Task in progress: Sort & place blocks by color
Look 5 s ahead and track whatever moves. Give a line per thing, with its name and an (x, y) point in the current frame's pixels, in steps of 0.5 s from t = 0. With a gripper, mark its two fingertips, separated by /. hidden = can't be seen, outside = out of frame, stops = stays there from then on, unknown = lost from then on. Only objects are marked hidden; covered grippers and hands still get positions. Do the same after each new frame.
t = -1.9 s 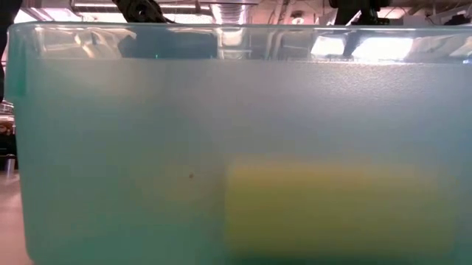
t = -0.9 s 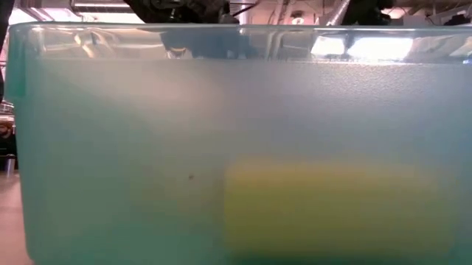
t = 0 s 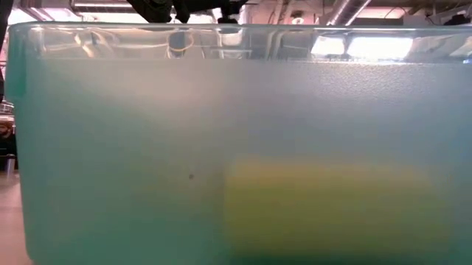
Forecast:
left gripper: (249, 1)/(243, 0) outside (264, 3)/(258, 0) (264, 4)/(258, 0) (201, 74)/(221, 71) (167, 118)/(199, 117) (162, 125)/(195, 125) (162, 125)/(195, 125) (154, 124)/(190, 124) (144, 122)/(183, 122) (140, 120)/(181, 120)
right gripper: outside outside (271, 1)/(280, 0) (271, 1)/(280, 0) (325, 74)/(342, 74) (336, 124)/(354, 124) (336, 150)/(354, 150) (333, 155)/(354, 155) (309, 153)/(331, 153) (281, 152)/(303, 152) (259, 150)/(283, 150)

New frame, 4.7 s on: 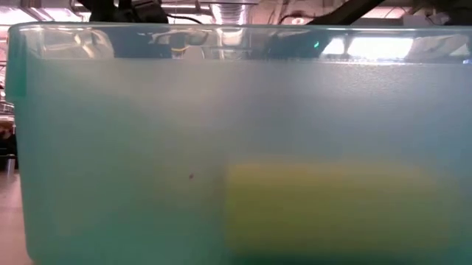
right gripper: (269, 151)/(291, 151) (252, 149)/(278, 149) (236, 148)/(264, 148) (231, 153)/(264, 153) (230, 160)/(267, 160) (235, 163)/(276, 163) (265, 148)/(309, 148) (295, 134)/(342, 134) (343, 114)/(390, 114) (417, 85)/(461, 85) (442, 74)/(471, 74)

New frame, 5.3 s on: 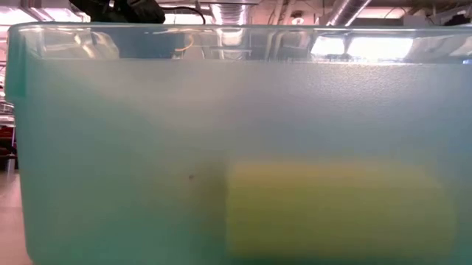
left gripper: (136, 118)/(177, 118) (133, 118)/(173, 118) (120, 90)/(185, 85) (106, 63)/(197, 52) (97, 41)/(207, 27) (102, 46)/(210, 35) (107, 50)/(213, 43) (116, 55)/(220, 49) (124, 50)/(221, 46) (123, 49)/(221, 46) (119, 86)/(183, 83)
right gripper: outside outside outside outside (242, 25)/(342, 55) (235, 33)/(338, 57) (228, 41)/(334, 58) (225, 44)/(332, 59) (225, 43)/(332, 59) (225, 43)/(332, 59) (222, 32)/(332, 59)

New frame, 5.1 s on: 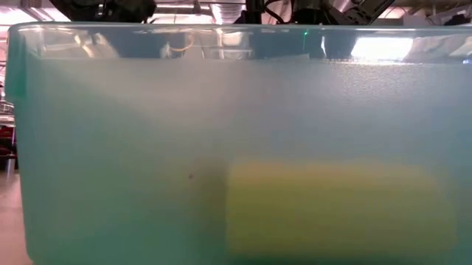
left gripper: (118, 96)/(173, 92) (103, 129)/(140, 129) (103, 129)/(140, 129) (92, 121)/(133, 121) (85, 110)/(125, 110) (93, 118)/(131, 118) (107, 141)/(142, 141) (119, 163)/(145, 163) (124, 161)/(144, 161) (105, 123)/(123, 123) (26, 85)/(41, 85)
right gripper: (221, 29)/(332, 59) (221, 28)/(332, 59) (216, 26)/(332, 59) (212, 25)/(332, 59) (211, 24)/(332, 59) (210, 19)/(245, 54) (208, 14)/(209, 50) (206, 13)/(207, 49) (206, 13)/(207, 49) (206, 11)/(207, 47) (206, 8)/(206, 44)

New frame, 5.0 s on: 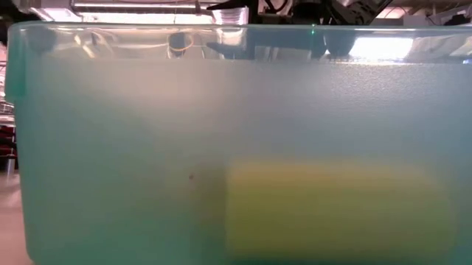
left gripper: (26, 85)/(41, 85) outside outside outside outside (26, 88)/(48, 88) (103, 121)/(136, 121) (122, 158)/(151, 158) (122, 173)/(147, 173) (91, 141)/(115, 140) (61, 110)/(82, 107)
right gripper: (206, 8)/(206, 44) (206, 10)/(206, 45) (206, 10)/(206, 46) (205, 12)/(205, 49) (204, 14)/(204, 52) (204, 13)/(204, 52) (202, 4)/(202, 44) (203, 0)/(199, 37) stops

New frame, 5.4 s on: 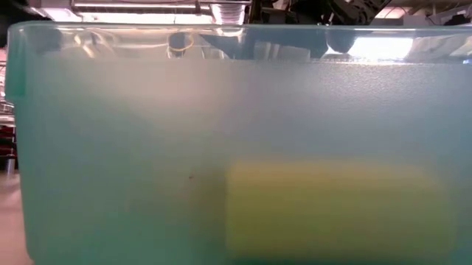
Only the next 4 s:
yellow block: hidden hidden hidden hidden hidden (195, 21) (196, 51) (198, 101) (200, 152)
left gripper: (37, 85)/(55, 81) outside outside outside (60, 16)/(52, 50) (147, 15)/(132, 54) (205, 44)/(181, 79) (214, 93)/(182, 117) (223, 141)/(184, 154)
right gripper: (203, 0)/(199, 35) (202, 0)/(198, 34) (201, 0)/(197, 34) (201, 0)/(196, 34) (219, 0)/(212, 12) (284, 0)/(279, 12) (326, 0)/(322, 19) (342, 0)/(337, 17) (357, 0)/(351, 15)

